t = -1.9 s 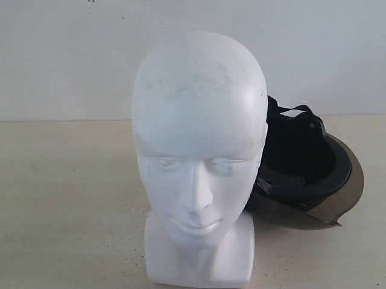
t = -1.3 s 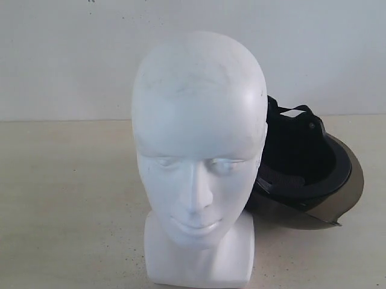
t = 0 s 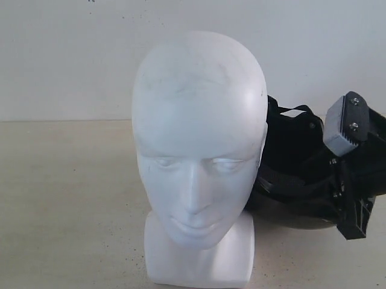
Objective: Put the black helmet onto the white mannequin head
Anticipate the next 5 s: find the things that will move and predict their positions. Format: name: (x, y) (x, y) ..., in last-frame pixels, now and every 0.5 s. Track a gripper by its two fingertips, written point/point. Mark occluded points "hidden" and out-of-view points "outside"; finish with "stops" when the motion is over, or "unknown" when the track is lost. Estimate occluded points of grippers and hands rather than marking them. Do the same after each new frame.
black helmet with tinted visor: (294, 169) (294, 169) (294, 168) (314, 170) (334, 197) (352, 208) (348, 208) (348, 212) (350, 220) (353, 218) (346, 208)
right gripper: (302, 165)/(289, 207) (282, 174)/(277, 207) (273, 183)/(271, 213) (274, 181)/(276, 202) (291, 184)/(288, 208) (305, 197)/(300, 220) (300, 192)/(295, 228) (302, 187)/(291, 224) (308, 184)/(289, 211) (314, 193)/(314, 244) (362, 196)/(359, 229)

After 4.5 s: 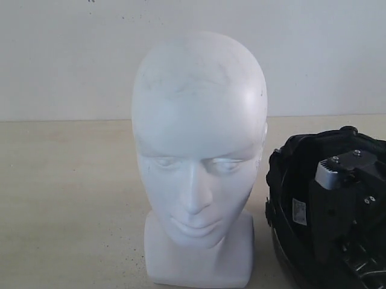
black helmet with tinted visor: (353, 218) (346, 208) (347, 204) (348, 201) (350, 197) (358, 196) (360, 196) (358, 198) (359, 199) (358, 198) (356, 196)
right gripper: (314, 193)/(314, 244) (362, 196)/(359, 229) (338, 198)/(335, 228) (314, 201)/(311, 226) (308, 196)/(305, 218) (309, 196)/(305, 212) (308, 192)/(304, 207) (306, 190)/(301, 205) (305, 182)/(300, 197) stops

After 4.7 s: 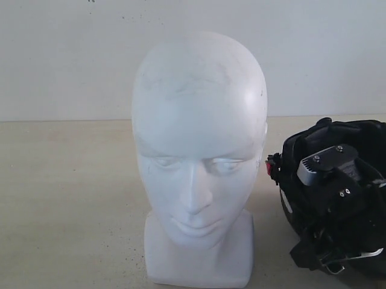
black helmet with tinted visor: (356, 196) (355, 195) (354, 195) (354, 199) (355, 203) (376, 179) (378, 129) (360, 53) (347, 0) hidden (149, 0)
right gripper: (303, 187)/(299, 200) (304, 183)/(299, 196) (310, 177)/(305, 189) (332, 162)/(326, 174) (355, 147)/(346, 159) outside outside outside outside outside outside

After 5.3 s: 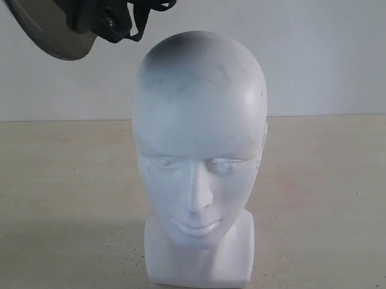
black helmet with tinted visor: (106, 0) (106, 0) (106, 0) (136, 0) (136, 0) (147, 0) (157, 0) (166, 3) (190, 13) (193, 24) (193, 36)
right gripper: outside outside outside (202, 0)/(196, 0) (202, 0)/(196, 0) (227, 0)/(221, 0) (247, 0)/(241, 0) (262, 0)/(256, 0) (296, 0)/(286, 12) (298, 0)/(289, 18) (298, 6)/(290, 30)

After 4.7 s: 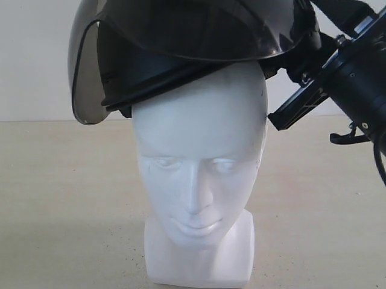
black helmet with tinted visor: (193, 29) (192, 41) (192, 53) (189, 67) (189, 73) (191, 74) stops
right gripper: (299, 0)/(289, 21) (298, 10)/(291, 36) (298, 19)/(293, 51) (307, 76)/(301, 93) (314, 107)/(306, 117) (319, 119)/(309, 129) (324, 131)/(312, 140) (346, 134)/(336, 143) (377, 130)/(365, 142) outside outside

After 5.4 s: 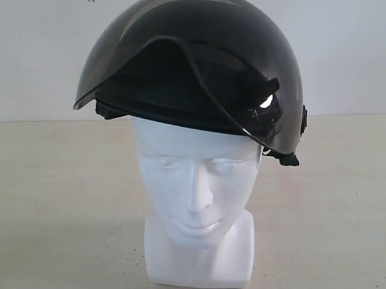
black helmet with tinted visor: (193, 72) (193, 72) (193, 72) (193, 72) (193, 72) (193, 72) (193, 72) (193, 72) (194, 73) (197, 75) (201, 77)
right gripper: outside outside outside outside outside (321, 18)/(326, 32) (291, 11)/(297, 20) (241, 0)/(250, 0) (237, 0)/(248, 4) (237, 0)/(248, 7) (235, 0)/(246, 8)
left gripper: outside outside outside outside outside outside outside (128, 3)/(122, 12) (141, 0)/(135, 7) (140, 2)/(135, 10) (144, 5)/(138, 16)

